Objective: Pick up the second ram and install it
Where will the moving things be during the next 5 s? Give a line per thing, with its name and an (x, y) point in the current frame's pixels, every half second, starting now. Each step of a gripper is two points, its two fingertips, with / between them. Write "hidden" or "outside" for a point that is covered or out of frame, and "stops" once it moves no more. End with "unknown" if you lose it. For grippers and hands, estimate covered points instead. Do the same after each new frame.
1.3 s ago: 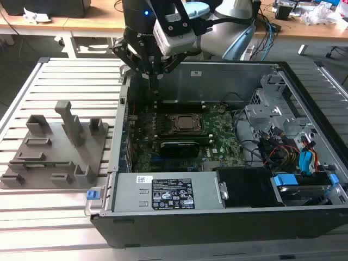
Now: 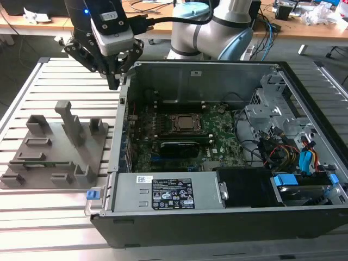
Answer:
gripper: (113, 96)/(113, 96) (104, 96)/(104, 96) (92, 96)/(92, 96) (82, 96)/(81, 96) (73, 97)/(72, 97) (63, 97)/(63, 97) (50, 97)/(50, 97) (37, 98)/(37, 98) (27, 102)/(27, 102) (21, 111)/(21, 111) (18, 115)/(18, 115)

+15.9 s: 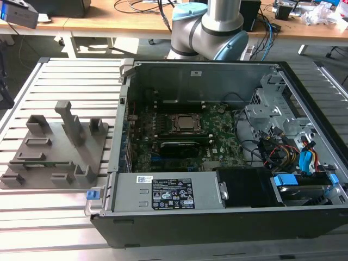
gripper: (10, 118)/(10, 118) (10, 118)/(10, 118) (9, 120)/(9, 121) (10, 119)/(8, 122) (12, 116)/(7, 125) (14, 120)/(9, 128) (17, 124)/(13, 132) (19, 126)/(14, 135) (21, 129)/(17, 138) (23, 131)/(18, 140) (24, 133)/(20, 142)

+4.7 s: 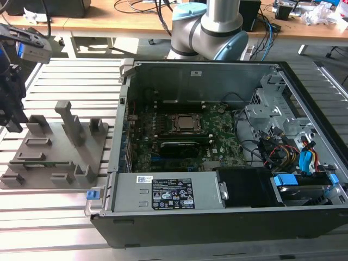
gripper: (23, 132)/(19, 140) (25, 134)/(21, 142) (26, 136)/(22, 144) (27, 138)/(23, 146) (29, 140)/(25, 148) (31, 143)/(27, 151) (32, 144)/(28, 152) (34, 147)/(30, 155) (36, 150)/(33, 158) (40, 154)/(36, 162) (41, 159)/(38, 167)

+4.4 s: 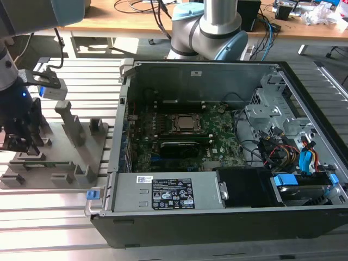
gripper: (39, 153)/(35, 161) (41, 159)/(38, 167) (41, 160)/(38, 168) (42, 162)/(39, 170) (44, 167)/(41, 174) (44, 168)/(41, 175) (43, 171)/(42, 172) (43, 171)/(42, 172) (43, 171)/(43, 172) (43, 171)/(43, 172) (41, 168)/(40, 169)

